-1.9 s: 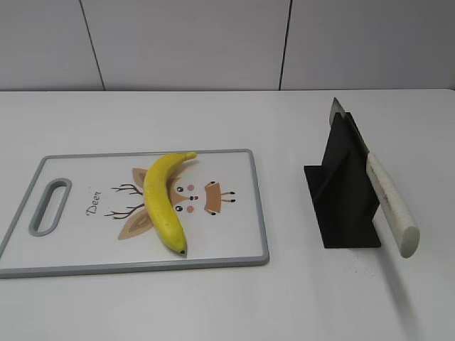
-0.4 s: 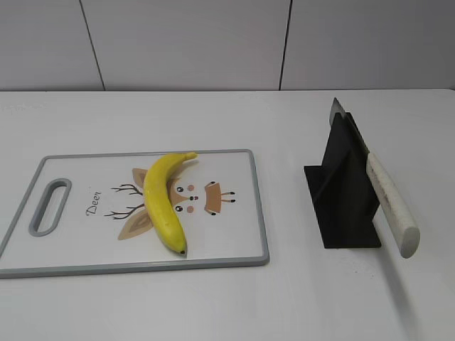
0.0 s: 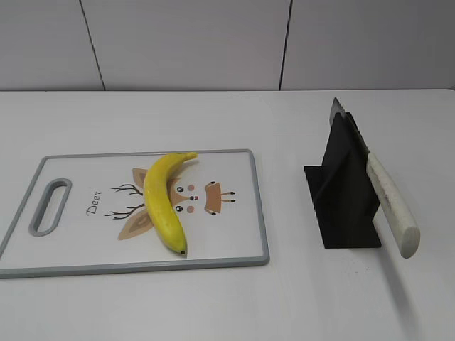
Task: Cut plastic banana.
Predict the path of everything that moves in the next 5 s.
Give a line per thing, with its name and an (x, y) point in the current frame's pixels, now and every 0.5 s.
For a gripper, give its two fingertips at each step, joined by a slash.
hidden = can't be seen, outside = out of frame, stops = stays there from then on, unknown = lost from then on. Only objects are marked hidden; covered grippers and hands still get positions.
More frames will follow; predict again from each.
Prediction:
knife with white handle: (375, 178) (375, 178) (375, 178) (376, 177) (379, 173) (378, 165) (363, 136) (310, 122) (243, 122) (171, 119) (162, 119)
robot's left gripper: outside outside outside outside outside outside outside outside outside (46, 62)/(44, 99) (78, 101)/(74, 132)
robot's right gripper: outside (400, 47)/outside outside (375, 203)/(423, 197) (376, 223)/(393, 221) (390, 189)/(406, 187) (390, 148)/(403, 143) (364, 129)/(371, 119) (319, 120)/(322, 110) (220, 123)/(221, 114) (214, 123)/(214, 113)

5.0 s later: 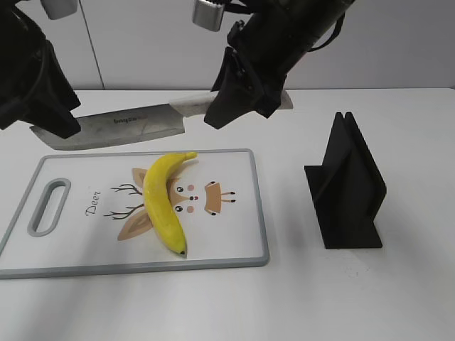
knife with white handle: (161, 119) (159, 117) (160, 117) (166, 121) (178, 136) (185, 149) (190, 166) (192, 175) stops
robot's left gripper: (79, 102)/(75, 133) (86, 110)/(85, 129) (84, 120)/(83, 136) (86, 128)/(86, 129) (105, 136)/(105, 137) (116, 152)/(116, 152) (127, 185)/(127, 186) (129, 188)/(129, 188) (130, 189)/(130, 190) (131, 192)/(131, 193) (129, 188)/(129, 189)
robot's right gripper: (213, 123)/(214, 113) (211, 121)/(211, 111) (210, 120)/(211, 110) (224, 127)/(225, 117) (244, 152)/(244, 142) (250, 162)/(250, 152) (249, 185)/(249, 176) (250, 186)/(250, 177) (247, 186)/(247, 177) (247, 189)/(247, 179) (247, 185)/(246, 175)

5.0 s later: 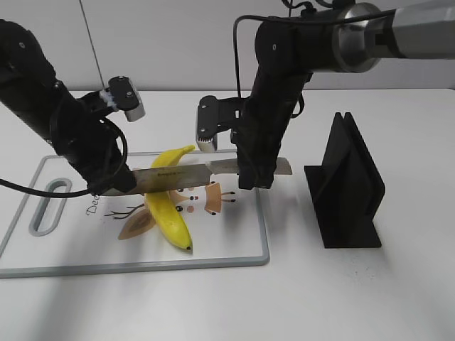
knife with white handle: (193, 175) (189, 147) (203, 139) (226, 125) (281, 115) (335, 105) (390, 94) (398, 131) (395, 127) (395, 146) (392, 165)
yellow plastic banana: (165, 198) (163, 197) (165, 197) (200, 191) stops
robot's left gripper: (130, 189)/(130, 190) (115, 155)/(115, 155) (102, 121)/(107, 141) (71, 75)/(93, 113) outside/(15, 109) outside outside stops
robot's right gripper: (247, 186)/(246, 176) (241, 156)/(241, 146) (253, 145)/(253, 135) (262, 130)/(265, 120) (291, 68)/(302, 61) (350, 58)/(367, 54) (393, 108)/(411, 105) (396, 144)/(414, 143) (397, 140)/(416, 139) (401, 161)/(419, 161) (392, 185)/(410, 185)

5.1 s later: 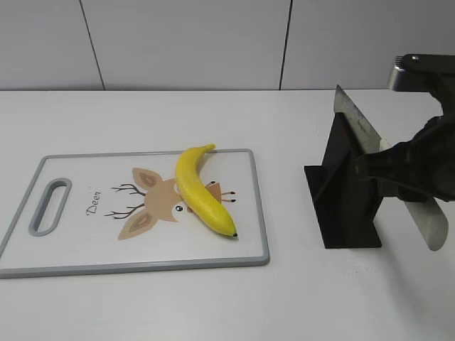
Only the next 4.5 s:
knife with white handle: (391, 169) (381, 181) (379, 184) stops
robot's right gripper: (389, 185)/(406, 185) (376, 199)/(393, 199) (357, 197)/(407, 196) (406, 173)/outside outside outside stops

